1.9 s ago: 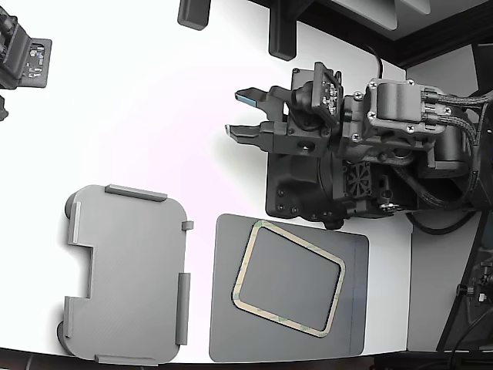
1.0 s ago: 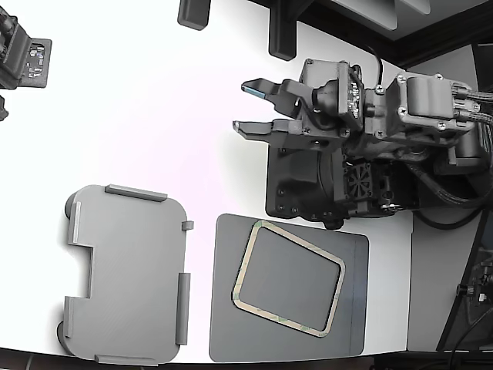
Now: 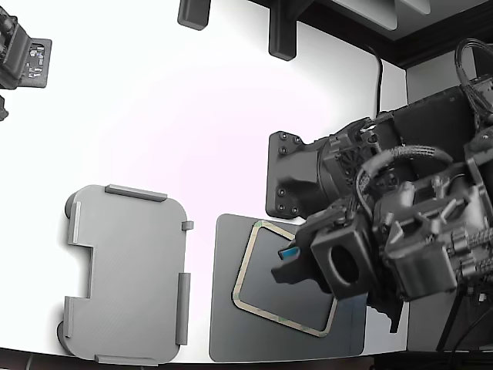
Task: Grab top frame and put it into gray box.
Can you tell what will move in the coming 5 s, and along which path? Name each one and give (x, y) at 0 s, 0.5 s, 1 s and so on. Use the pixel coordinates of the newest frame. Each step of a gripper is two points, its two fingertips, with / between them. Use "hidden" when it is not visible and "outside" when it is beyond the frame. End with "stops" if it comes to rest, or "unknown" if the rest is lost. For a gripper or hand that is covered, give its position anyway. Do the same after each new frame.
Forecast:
tan rectangular frame: (290, 279) (290, 279) (290, 279) (290, 279) (290, 279) (290, 279) (290, 279) (290, 279) (289, 283) (299, 303) (297, 313)
right gripper: (273, 273)/(280, 254) (305, 331)/(307, 303) (317, 339)/(318, 314) (308, 348)/(312, 321) (303, 346)/(307, 321) (299, 343)/(304, 319) (297, 340)/(301, 317) (295, 335)/(299, 318) (295, 336)/(298, 324) (302, 356)/(305, 347) (280, 346)/(284, 348)

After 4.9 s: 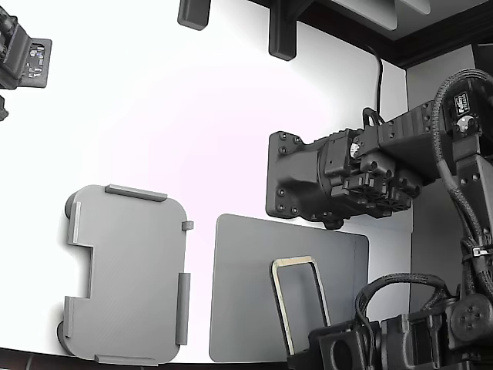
tan rectangular frame: (303, 314) (272, 305) (202, 306) (142, 283) (132, 284) (132, 280) (131, 276) stops
right gripper: (287, 360)/(291, 360) (252, 292)/(256, 300) (199, 247)/(203, 237) (182, 252)/(183, 256) (173, 261)/(176, 264) (172, 257)/(174, 260) (170, 253)/(173, 256) stops

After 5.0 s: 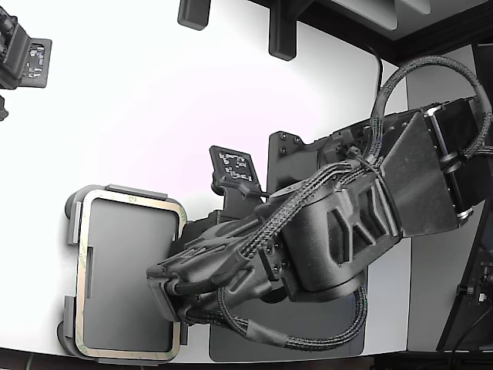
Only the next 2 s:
right gripper: (169, 250)/(171, 253) (168, 250)/(171, 254) (156, 243)/(165, 245) (185, 178)/(187, 192) (225, 100)/(217, 129)

